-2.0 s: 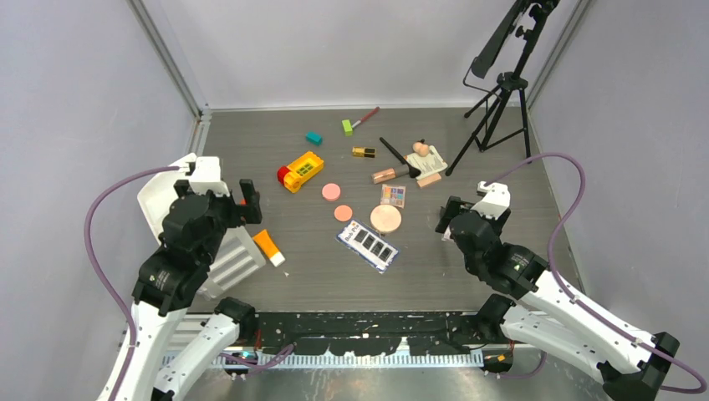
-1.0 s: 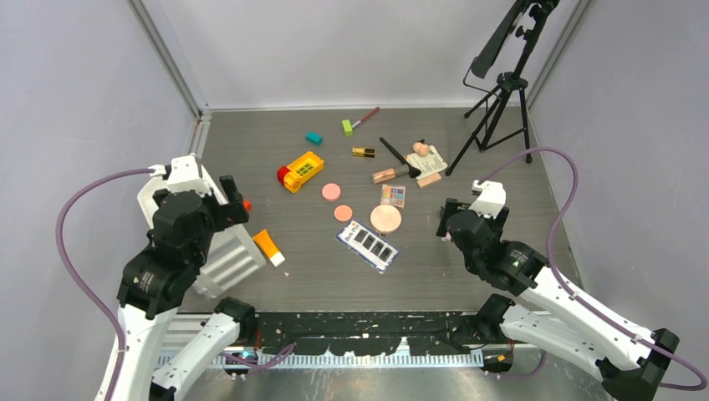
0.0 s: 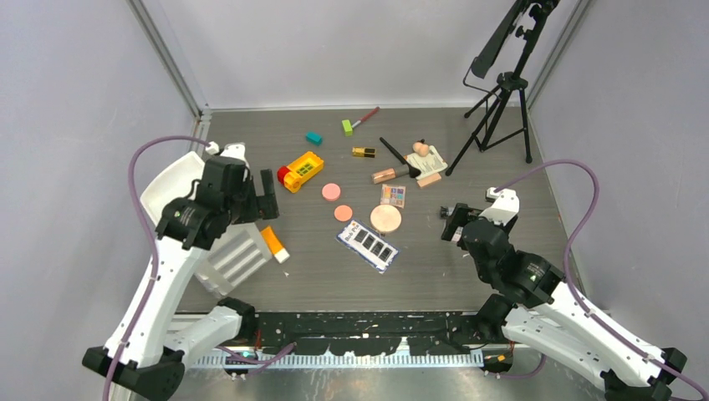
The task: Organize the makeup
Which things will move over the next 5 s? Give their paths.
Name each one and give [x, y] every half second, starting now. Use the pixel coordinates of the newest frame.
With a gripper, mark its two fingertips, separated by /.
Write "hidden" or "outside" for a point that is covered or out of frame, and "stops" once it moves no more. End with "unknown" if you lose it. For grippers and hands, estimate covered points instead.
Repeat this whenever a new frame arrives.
white plastic drawer organizer: [207, 225] [221, 213] [216, 207] [212, 191] [213, 186] [211, 192] [215, 208] [201, 172] [187, 170] [186, 197] [202, 195]
orange tube with white cap: [275, 244] [294, 223] stops
robot's left gripper: [238, 210]/[276, 206] [256, 187]/[292, 184] [243, 169]/[277, 163] [245, 159]/[259, 155] [239, 164]/[256, 163] [240, 173]/[256, 173] [252, 166]/[256, 166] [239, 106]/[243, 106] [221, 116]/[224, 115] [222, 148]/[225, 148] [229, 137]/[232, 136]

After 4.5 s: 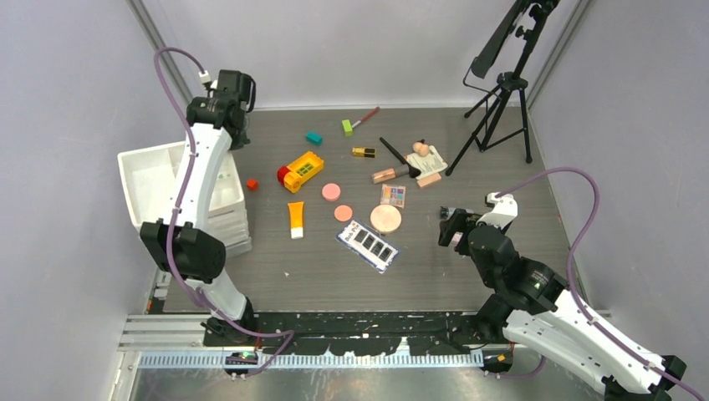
white plastic drawer organizer: [186, 199] [203, 194] [220, 189] [236, 179] [238, 177] [242, 174] [243, 173] [243, 173] [243, 168] [252, 167] [264, 165]
yellow toy block with green label: [302, 171] [302, 171] [302, 171] [309, 167] [311, 166] [311, 166] [311, 166] [312, 166] [313, 165] [319, 162] [329, 156]
dark red toy block: [284, 174] [284, 174] [284, 174] hidden hidden hidden hidden hidden [293, 165] [295, 164] hidden
robot's left gripper: [223, 148]/[226, 148] [229, 136]/[232, 135] [240, 129]/[243, 128] [253, 116]/[256, 114] [253, 115]/[279, 94] [218, 121]/[251, 100] [171, 203]/[199, 178] [196, 191]/[205, 183] [199, 192]/[201, 190] [215, 185]/[218, 183] [222, 184]/[241, 169]

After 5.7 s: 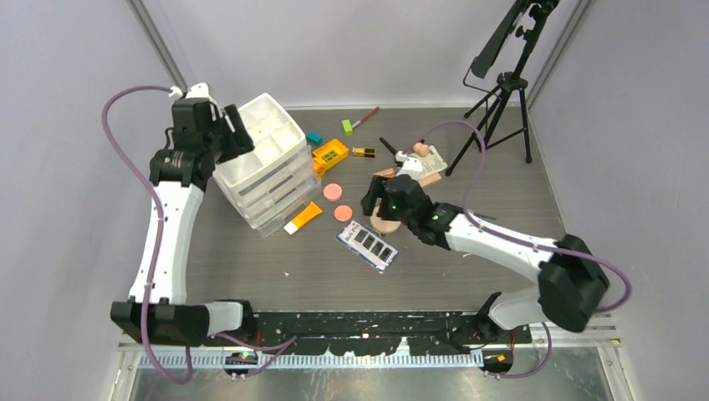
robot's left gripper: [224, 149]/[250, 140] [244, 139]/[259, 135] [245, 140]/[256, 137] [244, 145]/[253, 142] [237, 150]/[244, 147] [231, 153]/[238, 150] [237, 154]/[242, 151] [234, 156]/[240, 153] [231, 158]/[246, 151] stops
robot's right gripper: [364, 202]/[387, 204] [336, 190]/[357, 193] [313, 186]/[330, 189] [308, 186]/[325, 190] [300, 180]/[317, 184] [290, 175]/[306, 178] [305, 171]/[321, 174] [305, 175]/[320, 177] [295, 178]/[312, 178] [294, 160]/[311, 161] [292, 142]/[308, 145]

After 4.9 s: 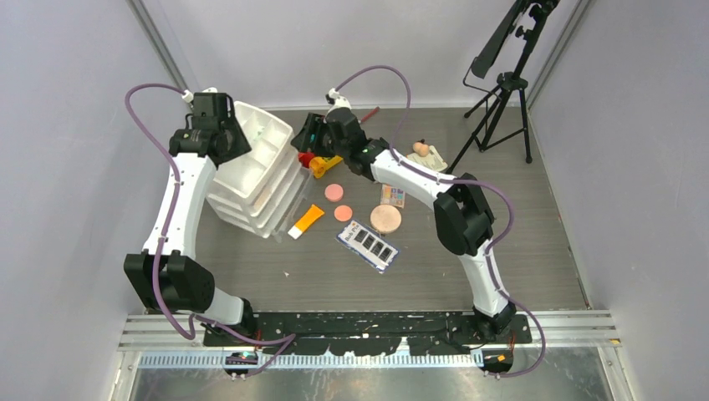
robot's left gripper: [235, 154]/[247, 149] [234, 154]/[252, 147] [208, 154]/[230, 149] [187, 162]/[209, 158] [194, 163]/[214, 159] [217, 165]/[233, 162] [231, 166]/[245, 164] [236, 167]/[249, 164] [238, 167]/[250, 165] [243, 167]/[254, 165] [244, 165]/[256, 164]
robot's right gripper: [292, 144]/[308, 146] [311, 153]/[328, 155] [324, 151]/[341, 154] [328, 171]/[344, 173] [322, 189]/[334, 192] [307, 191]/[319, 194] [295, 189]/[305, 193] [296, 191]/[306, 195] [301, 195]/[310, 198] [293, 188]/[302, 192] [300, 196]/[309, 200]

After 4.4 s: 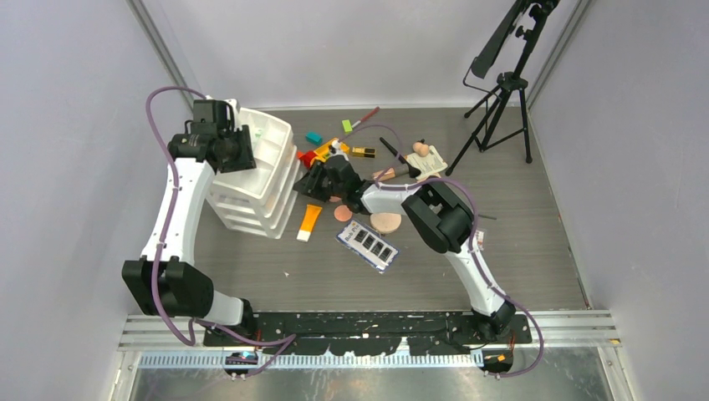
white plastic drawer organizer: [254, 173] [254, 173] [254, 173] [254, 175] [254, 175] [249, 179] stops
robot's left gripper: [242, 167]/[254, 165] [245, 166]/[257, 164] [250, 159]/[269, 157] [263, 170]/[279, 170] [267, 173]/[277, 173] [272, 172]/[273, 172] [259, 175]/[261, 175] stops

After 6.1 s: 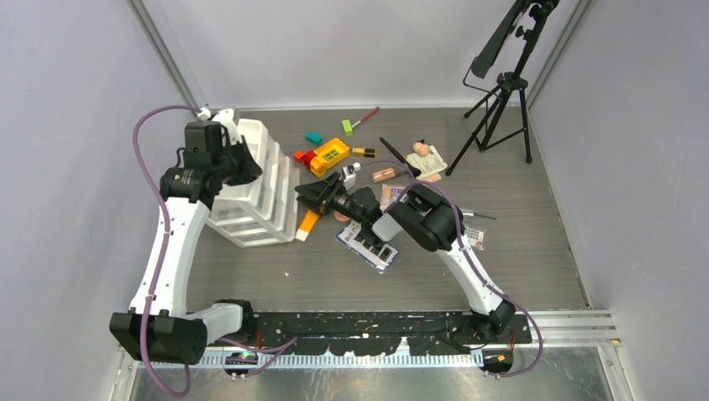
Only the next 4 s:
robot's right gripper: [296, 188]/[297, 197] [299, 184]/[300, 193] [294, 181]/[295, 190] [291, 186]/[294, 196] [289, 186]/[291, 195] [292, 188]/[294, 197] [298, 186]/[300, 195] [315, 173]/[316, 182] [310, 172]/[322, 180]

